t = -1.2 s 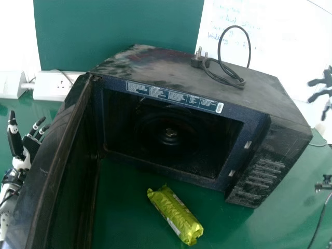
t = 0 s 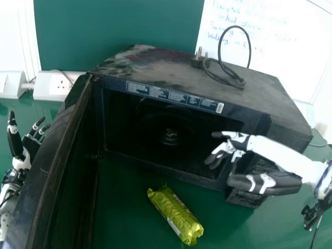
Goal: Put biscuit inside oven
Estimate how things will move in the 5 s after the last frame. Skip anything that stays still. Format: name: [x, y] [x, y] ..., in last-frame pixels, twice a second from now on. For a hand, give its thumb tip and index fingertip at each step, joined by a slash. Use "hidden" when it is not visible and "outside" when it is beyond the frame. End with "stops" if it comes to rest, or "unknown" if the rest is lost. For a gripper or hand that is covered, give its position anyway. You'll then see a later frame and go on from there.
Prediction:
left robot hand: [12, 112]/[44, 118] [13, 111]/[45, 117] [13, 110]/[46, 117] [14, 110]/[47, 116] [14, 109]/[47, 115] [14, 108]/[47, 113] stops
right robot hand: [228, 181]/[212, 135] [209, 189]/[216, 148] [190, 196]/[219, 160] [175, 207]/[203, 174] [164, 213]/[192, 185] [163, 217]/[191, 194] [167, 218]/[195, 201] [166, 216]/[195, 198] [166, 216]/[192, 196] [164, 216]/[189, 196] [161, 219]/[186, 197]

